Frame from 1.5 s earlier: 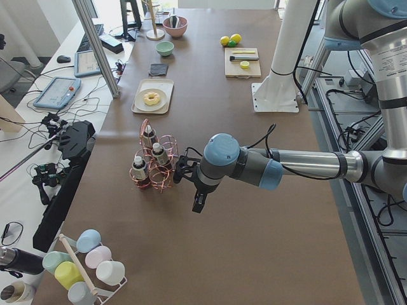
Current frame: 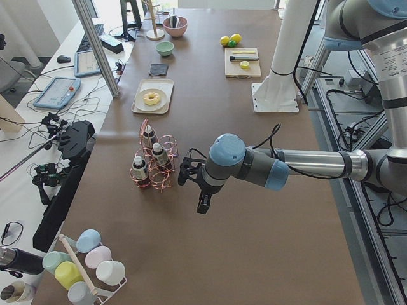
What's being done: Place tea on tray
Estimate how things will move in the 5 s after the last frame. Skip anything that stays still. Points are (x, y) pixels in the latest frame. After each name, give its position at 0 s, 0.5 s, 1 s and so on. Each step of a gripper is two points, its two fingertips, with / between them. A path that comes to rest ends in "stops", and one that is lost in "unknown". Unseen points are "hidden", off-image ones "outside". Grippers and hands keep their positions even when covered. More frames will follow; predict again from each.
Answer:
robot's left gripper: (200, 209)/(205, 187) (200, 207)/(205, 185) (199, 203)/(204, 180) (193, 189)/(198, 168) (183, 170)/(189, 151) (170, 150)/(175, 134) (163, 147)/(168, 133) (159, 150)/(165, 138) (158, 152)/(164, 140) (160, 153)/(164, 144) (161, 152)/(164, 146)

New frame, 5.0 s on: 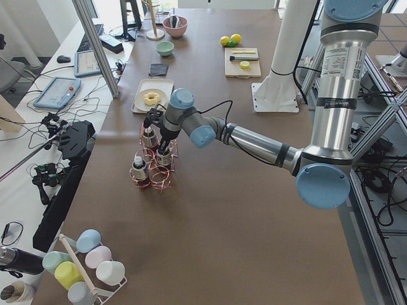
tea bottle with white cap: (163, 159) (165, 141) (166, 124) (175, 103) (185, 84) (192, 80) (196, 81) (199, 82) (201, 84) (204, 85) (205, 85)
robot's left gripper: (161, 152)/(164, 146) (158, 142)/(160, 135) (159, 115)/(162, 109) (170, 85)/(172, 79) (182, 70)/(183, 65) (189, 67)/(190, 63) (194, 70)/(195, 66) (198, 72)/(199, 68) (200, 73)/(201, 70) stops

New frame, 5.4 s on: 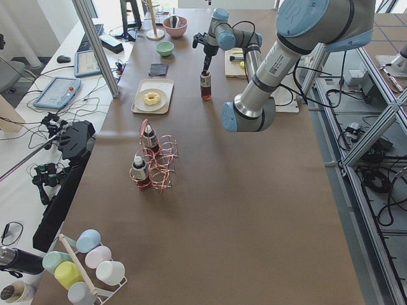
tea bottle with white cap: (206, 85) (206, 85) (206, 85) (207, 85) (207, 85) (207, 85) (207, 85) hidden hidden hidden (171, 68)
robot's left gripper: (204, 74)/(205, 71) (204, 75)/(206, 67) (200, 75)/(202, 65) (192, 87)/(195, 77) (186, 104)/(191, 92) (186, 109)/(191, 97) (187, 124)/(193, 110) (188, 131)/(194, 116) (190, 135)/(196, 120) (191, 141)/(196, 126) (192, 155)/(198, 138)
robot's right gripper: (209, 7)/(206, 3) (207, 5)/(203, 1) (199, 8)/(195, 4) (194, 20)/(191, 17) (199, 45)/(198, 40) (205, 60)/(204, 53) (205, 68)/(205, 61) (206, 75)/(206, 68) (206, 75)/(206, 71) (199, 68)/(199, 65) (178, 56)/(178, 53)

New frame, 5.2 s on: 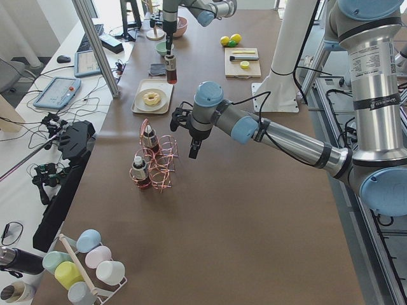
tea bottle with white cap: (171, 68) (162, 70) (153, 71) stops
robot's left gripper: (192, 157)/(198, 139) (192, 157)/(197, 139) (193, 157)/(198, 139) (193, 157)/(198, 138) (193, 157)/(198, 139) (195, 165)/(199, 147) (192, 189)/(198, 169) (195, 199)/(200, 177) (196, 201)/(201, 178) (200, 206)/(204, 184) (203, 212)/(206, 188)
robot's right gripper: (169, 56)/(170, 53) (152, 57)/(153, 54) (151, 60)/(151, 57) (152, 62)/(152, 59) (151, 59)/(152, 53) (162, 39)/(162, 32) (183, 19)/(180, 13) (198, 7)/(194, 2) (204, 0)/outside (207, 1)/outside (207, 2)/outside

